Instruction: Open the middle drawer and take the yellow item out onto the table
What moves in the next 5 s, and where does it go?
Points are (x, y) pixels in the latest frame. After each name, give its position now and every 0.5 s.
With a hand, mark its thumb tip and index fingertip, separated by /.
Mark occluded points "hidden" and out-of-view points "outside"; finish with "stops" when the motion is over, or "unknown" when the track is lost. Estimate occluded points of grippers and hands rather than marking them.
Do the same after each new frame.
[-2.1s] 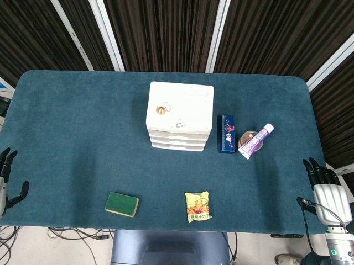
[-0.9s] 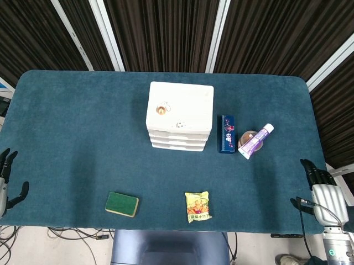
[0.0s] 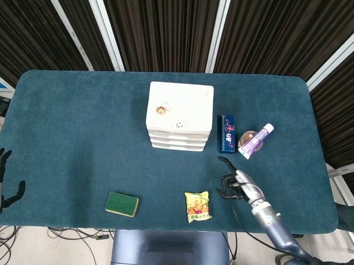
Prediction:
clear plastic drawer: (179, 125) (179, 125) (179, 125) (179, 125) (179, 125) (179, 125) (179, 125) (179, 125) (178, 127) (176, 130) (174, 135)
right robot hand: (217, 190)/(218, 157) (190, 179)/(191, 152) (181, 175)/(183, 150) (176, 171)/(178, 145) (172, 166)/(173, 142) (170, 165)/(171, 142) (168, 164)/(170, 141) (167, 163)/(169, 141) (167, 166)/(168, 143) (165, 170)/(166, 146) (164, 175)/(164, 151)

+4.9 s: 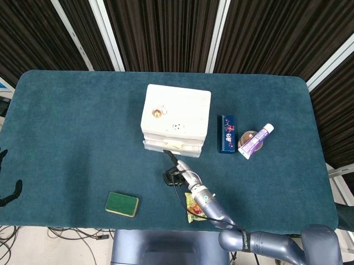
clear plastic drawer: (174, 135) (173, 138) (173, 138) (173, 138) (173, 138) (173, 138) (173, 139) (171, 145) (170, 152) (170, 156) (169, 159)
small yellow candy packet: (175, 144) (174, 146) (174, 146) (174, 146) (174, 146) (174, 146) (174, 147) (173, 152) (172, 160) (172, 163) (171, 166)
right robot hand: (164, 174)/(164, 150) (164, 179)/(163, 154) (165, 180)/(163, 155) (169, 181)/(166, 153) (174, 176)/(171, 149) (171, 174)/(168, 150) (168, 174)/(163, 150) (166, 176)/(160, 157) (166, 184)/(158, 166) (166, 188)/(158, 170) (166, 190)/(158, 173)

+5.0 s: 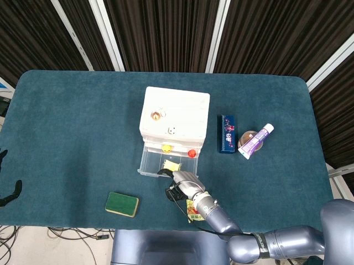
right robot hand: (166, 190)/(158, 173) (166, 191)/(158, 172) (168, 191)/(160, 166) (178, 182)/(170, 153) (173, 174)/(169, 148) (172, 175)/(170, 151) (173, 174)/(170, 153) (172, 172)/(166, 158) stops

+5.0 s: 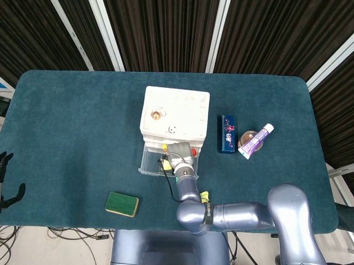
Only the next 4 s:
small yellow candy packet: (169, 165) (168, 165) (166, 164) (179, 160) (207, 162) (225, 171) (221, 173) stops
right robot hand: (171, 172)/(164, 159) (170, 172)/(162, 160) (169, 170)/(163, 159) (182, 167)/(178, 154) (211, 169)/(208, 157) (229, 178)/(226, 165) (227, 181)/(225, 164) (238, 183)/(238, 154) (276, 190)/(279, 153)

